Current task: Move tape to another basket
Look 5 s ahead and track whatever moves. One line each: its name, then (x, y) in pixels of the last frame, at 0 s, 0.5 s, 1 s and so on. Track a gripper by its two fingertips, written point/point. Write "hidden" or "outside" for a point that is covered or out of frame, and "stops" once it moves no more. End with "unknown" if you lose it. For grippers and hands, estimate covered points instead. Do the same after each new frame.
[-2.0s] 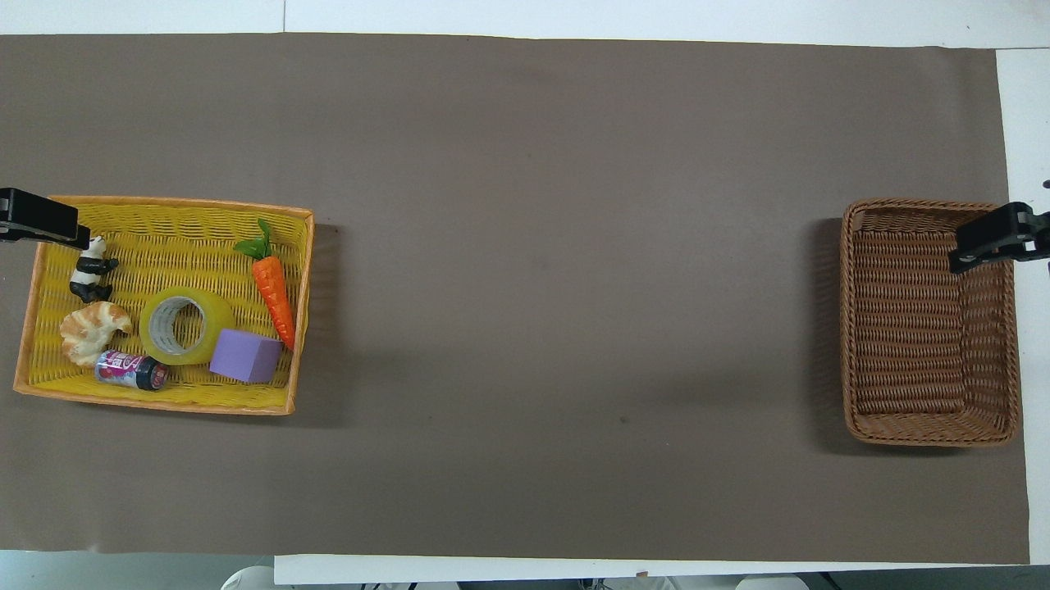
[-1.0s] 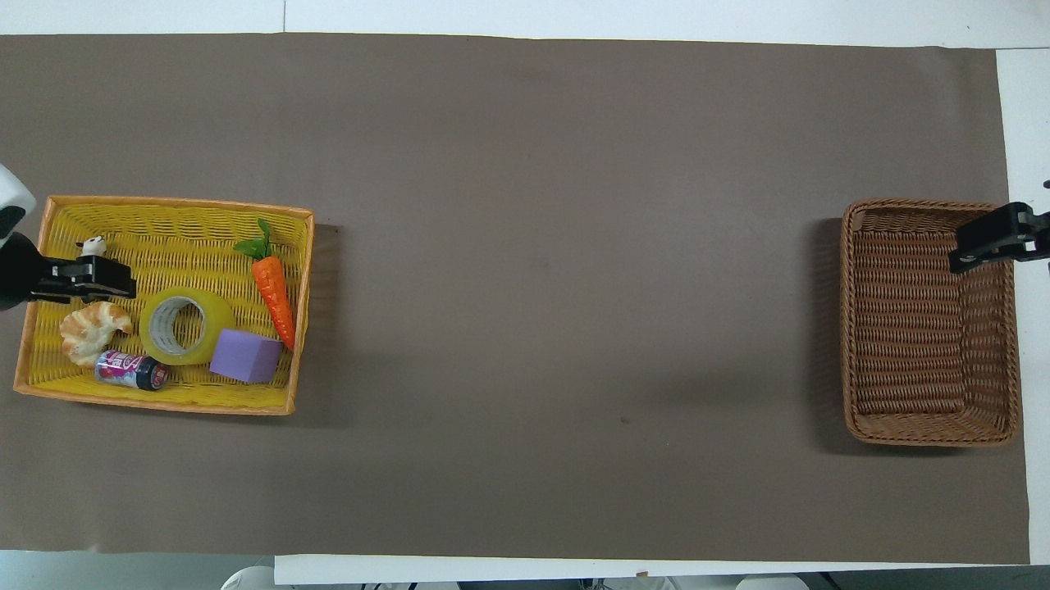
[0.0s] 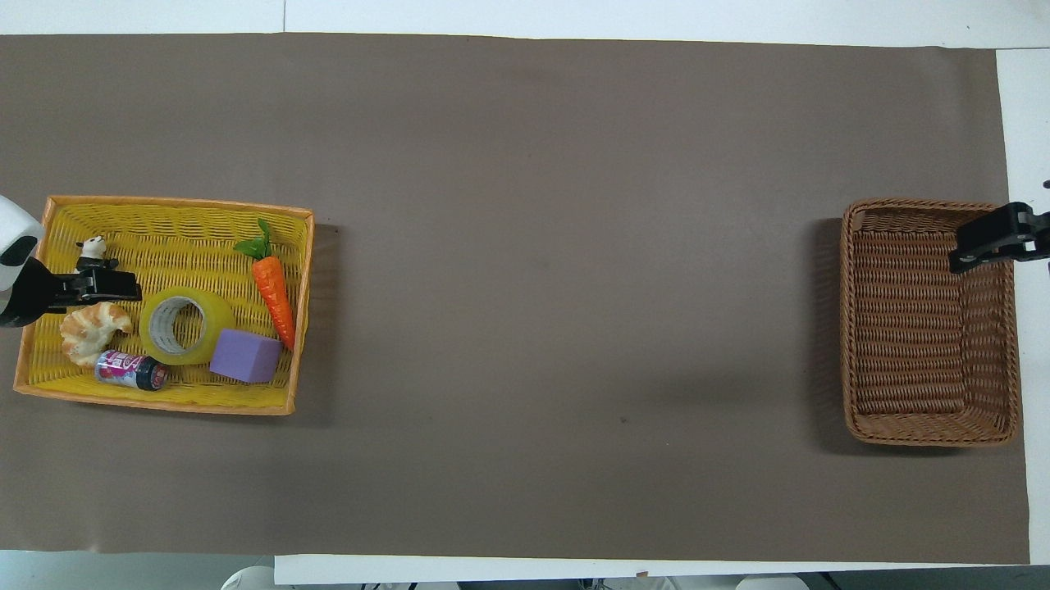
yellow tape roll: (185, 326) (185, 326) (185, 326) (185, 326) (187, 326) (188, 323) (231, 312) (390, 293) (423, 296) (448, 284) (449, 285)
robot's left gripper: (132, 291)/(60, 304) (150, 315)/(85, 329) (178, 329)/(118, 342) (178, 334)/(129, 343) (176, 330)/(146, 336) (172, 333)/(158, 335) (154, 296)/(138, 296) (365, 297)/(348, 298) (394, 302)/(378, 303) (421, 294)/(406, 298) (422, 295)/(407, 300)
robot's right gripper: outside/(960, 263) outside/(960, 263) outside/(960, 263) outside/(960, 263) outside/(960, 263) outside/(960, 263) outside/(960, 263) outside/(960, 263) outside/(964, 263) (919, 243)/(856, 242) (686, 232)/(649, 213)

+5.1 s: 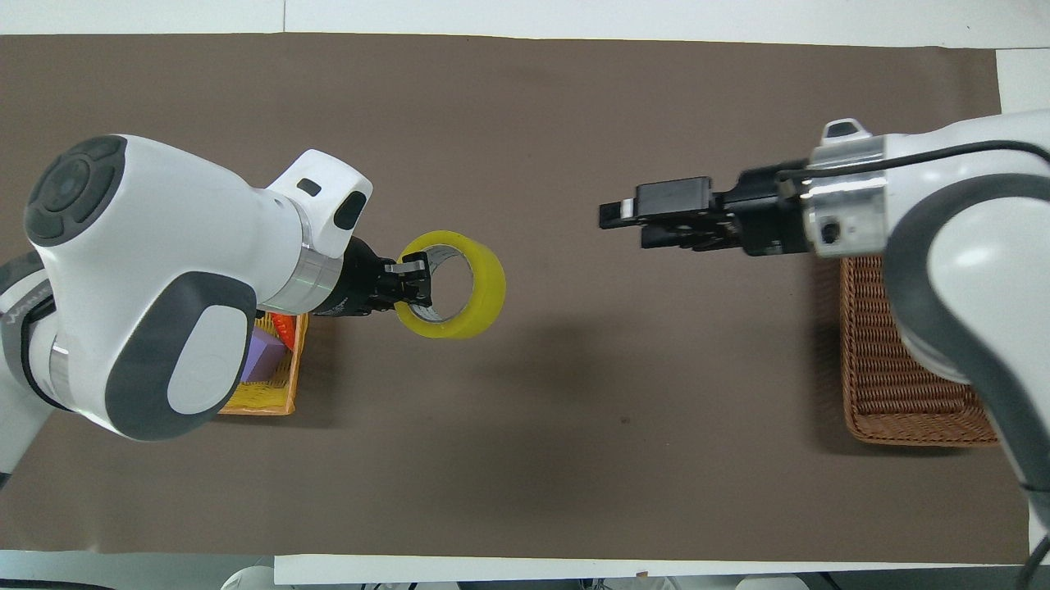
yellow tape roll: (450, 285) (449, 285) (446, 285) (445, 286) (445, 287) (445, 287) (475, 277) (553, 256) (823, 255) (923, 298) (929, 327)
robot's left gripper: (422, 295)/(407, 300) (421, 296)/(406, 302) (420, 297)/(404, 302) (419, 297)/(404, 302) (419, 297)/(404, 302) (420, 298)/(404, 303) (415, 282)/(365, 300) (205, 226)/(130, 250) (73, 230)/outside (76, 230)/outside (84, 231)/(6, 243)
robot's right gripper: (641, 238)/(602, 219) (558, 275)/(521, 253) (527, 292)/(485, 274) (512, 298)/(468, 282) (504, 300)/(462, 286) (491, 299)/(465, 290) (493, 301)/(467, 292) (580, 269)/(559, 261) (845, 264)/(838, 254) (955, 302)/(953, 301) (964, 327)/(960, 329)

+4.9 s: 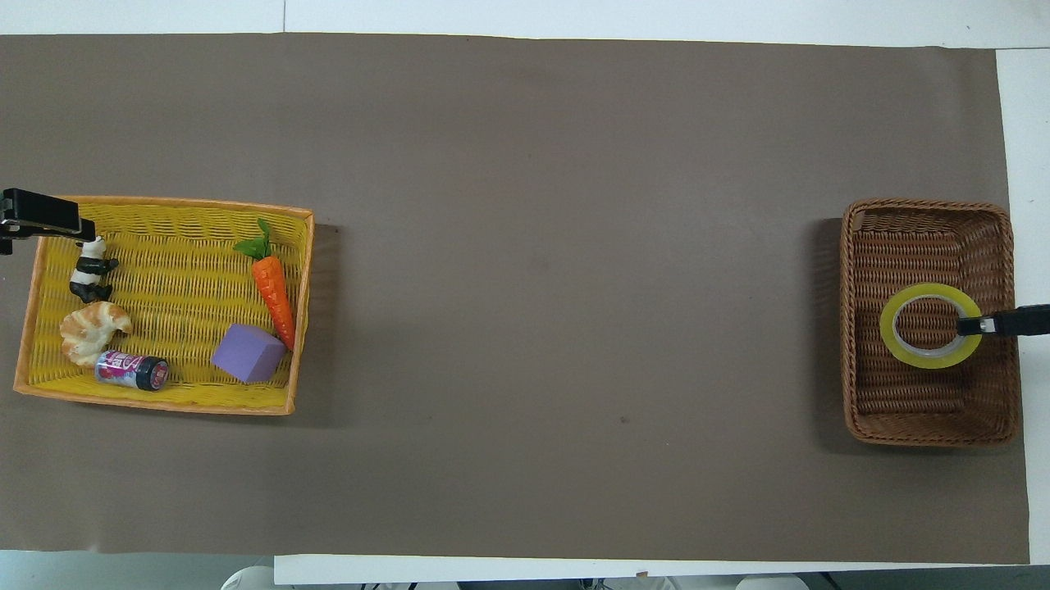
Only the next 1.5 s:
robot's right gripper: (964, 324)/(961, 326) (956, 341)/(951, 344) (997, 307)/(974, 322) (1044, 250)/(979, 262)

